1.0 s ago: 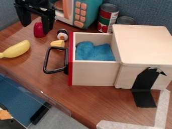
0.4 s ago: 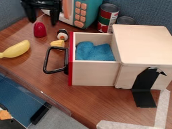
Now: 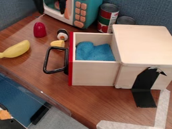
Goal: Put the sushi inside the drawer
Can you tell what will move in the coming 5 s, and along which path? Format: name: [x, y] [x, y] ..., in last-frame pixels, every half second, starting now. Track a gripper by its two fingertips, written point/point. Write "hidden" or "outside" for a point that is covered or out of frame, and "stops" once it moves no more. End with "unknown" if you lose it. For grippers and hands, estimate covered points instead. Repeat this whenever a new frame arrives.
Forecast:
toy sushi roll: [62, 35] [62, 35] [62, 35] [61, 35] [58, 36] [55, 34] [56, 28] [72, 16] [88, 24] [94, 32] [92, 38]
black robot gripper: [41, 14]/[62, 14] [51, 18]/[70, 19] [57, 26]/[76, 27] [54, 31]/[73, 32] [47, 37]/[65, 39] [47, 36]/[61, 38] [49, 32]/[62, 31] [65, 21]/[79, 20] [81, 28]/[95, 30] [86, 35]/[101, 38] [84, 41]/[99, 44]

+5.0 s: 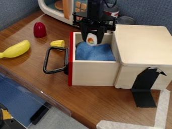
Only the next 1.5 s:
toy sushi roll: [92, 38] [90, 45] [87, 53] [88, 53]
black robot gripper: [84, 41]/[99, 44] [82, 47]/[97, 49] [78, 45]/[99, 48] [60, 26]/[82, 28]

